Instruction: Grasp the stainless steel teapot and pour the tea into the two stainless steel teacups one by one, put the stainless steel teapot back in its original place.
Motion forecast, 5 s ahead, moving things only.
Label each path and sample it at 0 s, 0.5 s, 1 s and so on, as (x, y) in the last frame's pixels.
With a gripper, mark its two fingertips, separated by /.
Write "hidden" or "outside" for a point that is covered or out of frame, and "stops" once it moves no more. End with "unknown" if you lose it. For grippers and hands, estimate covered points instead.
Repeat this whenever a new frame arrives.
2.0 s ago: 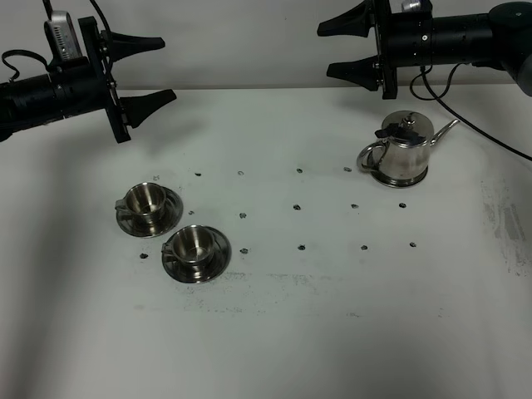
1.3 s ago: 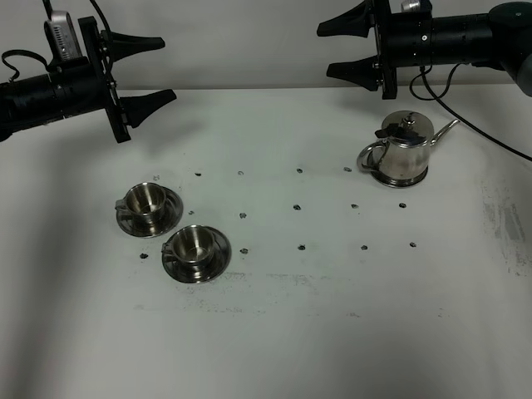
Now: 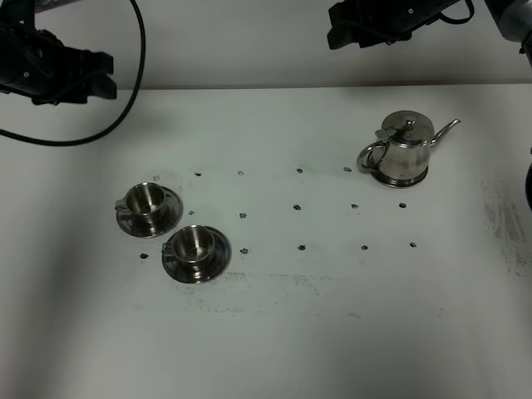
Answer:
left gripper: (112, 63)/(116, 92) (28, 65)/(40, 87) outside outside outside outside outside outside outside outside outside
right gripper: (332, 12)/(359, 43) (350, 6)/(368, 34) (348, 16)/(370, 45) (335, 47)/(357, 91) (317, 47)/(340, 92) (309, 51)/(334, 97) (295, 70)/(320, 113) (276, 73)/(299, 112) (270, 80)/(289, 114) (311, 112)/(321, 142) (339, 136)/(343, 164)

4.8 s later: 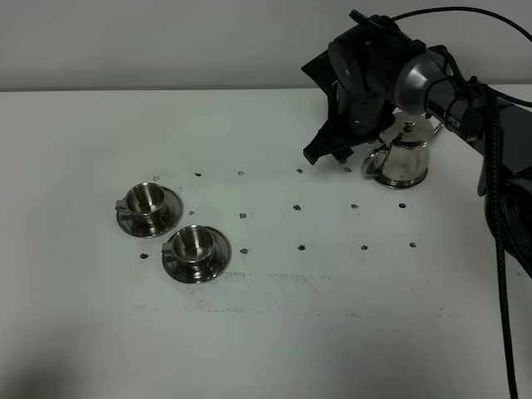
right gripper: (339, 133)/(343, 160) (338, 141)/(344, 171) (338, 149)/(345, 182) (337, 158)/(346, 193) (355, 167)/(362, 199) (373, 177)/(380, 205) (392, 180)/(395, 204) (412, 152)/(399, 170) (432, 124)/(404, 136) (444, 131)/(410, 143) (447, 147)/(409, 158)

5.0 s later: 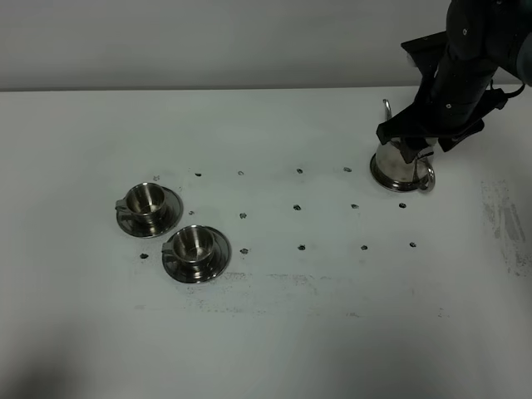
stainless steel teapot: (405, 150) (405, 150) (404, 146) (403, 138) (402, 129) (354, 133) (298, 139) (252, 141) (231, 134) (220, 144) (214, 158)
right gripper: (446, 149)/(408, 160) (444, 158)/(409, 170) (440, 161)/(411, 172) (434, 157)/(414, 165) (427, 153)/(418, 157) (383, 151)/(378, 157) (332, 150)/(329, 159) (290, 147)/(287, 157) (268, 140)/(266, 149) (256, 146)/(255, 155) (249, 156)/(249, 165)

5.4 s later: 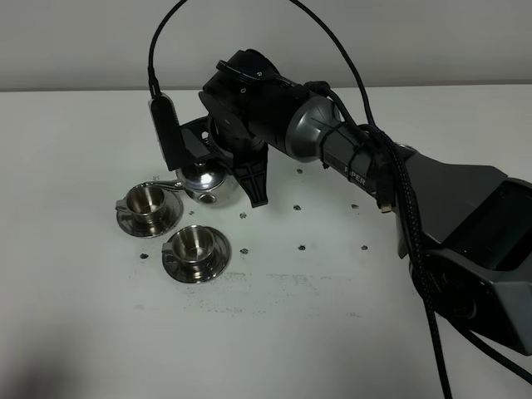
stainless steel teapot: (209, 169) (209, 165) (209, 161) (207, 158) (204, 157) (204, 154) (201, 156) (198, 158) (197, 155) stops
right gripper: (244, 164)/(244, 173) (243, 158)/(243, 167) (241, 153)/(242, 162) (238, 147)/(239, 157) (234, 143)/(235, 152) (232, 138)/(233, 147) (228, 138)/(229, 148) (224, 139)/(226, 148) (222, 136)/(224, 145) (218, 132)/(220, 141) (217, 131)/(218, 140)

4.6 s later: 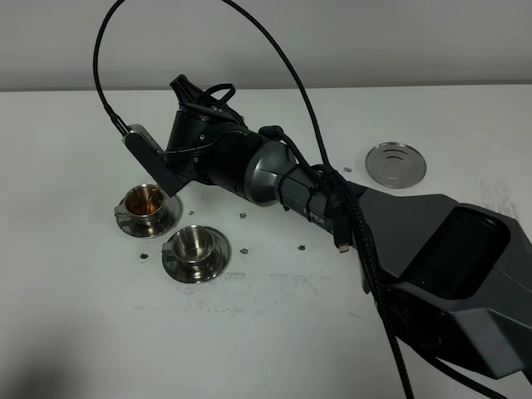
stainless steel teapot: (195, 153) (194, 153) (193, 153) (192, 151) (191, 152) (189, 153) (186, 147) (177, 141) (175, 151) (188, 168) (195, 152)
right gripper: (218, 131)/(219, 140) (216, 131)/(218, 140) (215, 130)/(217, 139) (214, 129)/(215, 138) (213, 129)/(215, 139) (212, 132)/(214, 141) (213, 130)/(214, 139) (211, 137)/(211, 146) (214, 157)/(211, 166) (228, 176)/(224, 185) (236, 164)/(232, 172)

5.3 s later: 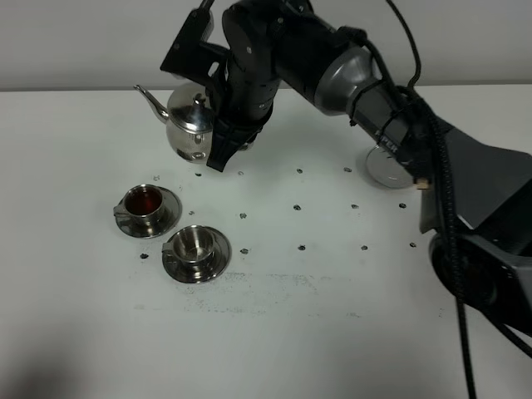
stainless steel teapot: (194, 123) (251, 205) (278, 241) (279, 218) (273, 211) (267, 206) (261, 203) (255, 200) (250, 196) (246, 198) (242, 201)
right gripper: (238, 138)/(234, 146) (298, 215)/(293, 224) (317, 240)/(315, 249) (315, 212)/(315, 222) (307, 204)/(307, 213) (299, 195)/(300, 205) (291, 188)/(293, 197) (283, 183)/(284, 192) (276, 177)/(278, 186) (269, 176)/(271, 186) (263, 178)/(265, 187)

